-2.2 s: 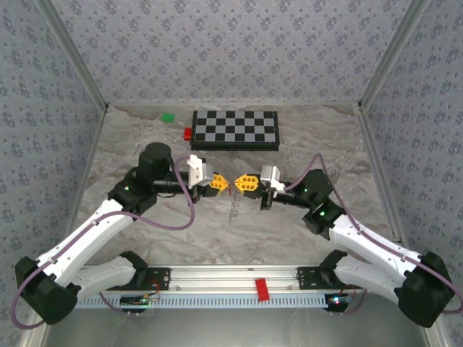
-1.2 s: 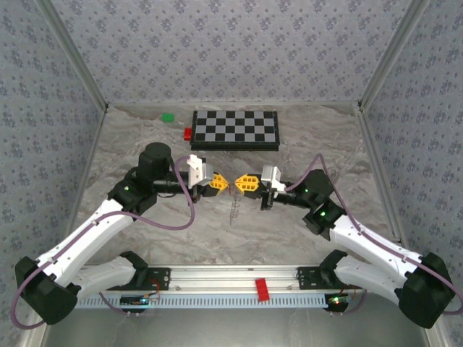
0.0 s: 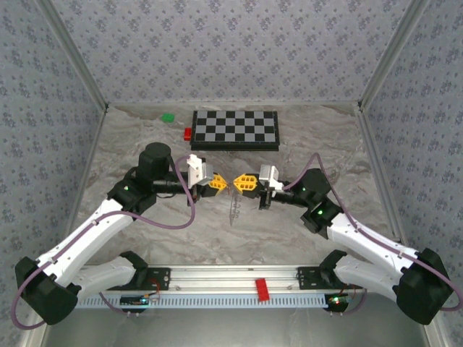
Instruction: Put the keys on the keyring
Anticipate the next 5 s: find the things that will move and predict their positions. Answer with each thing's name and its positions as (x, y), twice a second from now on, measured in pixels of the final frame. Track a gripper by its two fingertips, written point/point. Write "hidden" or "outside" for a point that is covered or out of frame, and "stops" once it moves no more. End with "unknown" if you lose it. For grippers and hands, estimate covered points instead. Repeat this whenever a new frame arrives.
metal plate with keyrings: (234, 204) (234, 203) (234, 203) (232, 203) (231, 203) (232, 203) (232, 203) (234, 203) (236, 203) (248, 202) (247, 197)
key with red head: (228, 189) (228, 189) (227, 188) (227, 188) (227, 188) (228, 189) (228, 189) (229, 188) (231, 185) (242, 179) (241, 176)
robot's left gripper: (226, 185)/(226, 185) (226, 185)/(226, 185) (226, 184)/(226, 184) (225, 184)/(225, 184) (225, 184)/(225, 184) (226, 184)/(226, 185) (226, 184)/(226, 184) (228, 187)/(228, 187) (229, 180)/(229, 180) (240, 171)/(240, 171) (239, 164)/(239, 164)
robot's right gripper: (234, 183)/(234, 183) (234, 184)/(234, 184) (233, 183)/(233, 183) (232, 184)/(232, 184) (232, 184)/(232, 184) (230, 185)/(230, 185) (231, 185)/(231, 185) (232, 183)/(232, 183) (238, 182)/(238, 182) (250, 179)/(250, 179) (256, 166)/(256, 166)

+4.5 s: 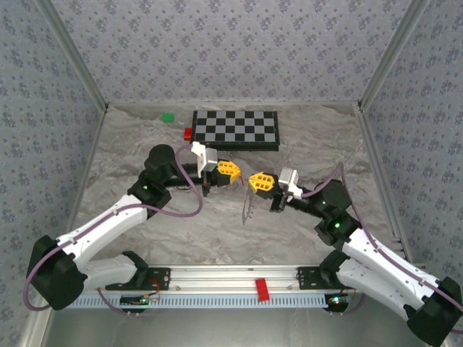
metal plate with keyrings: (248, 202) (247, 197) (246, 191) (246, 188) (246, 188) (245, 189) (245, 189) (243, 190) (241, 190) (239, 189) (244, 189)
robot's right gripper: (250, 179)/(250, 179) (257, 165)/(257, 165) (253, 165)/(253, 165) (249, 167)/(249, 167) stops

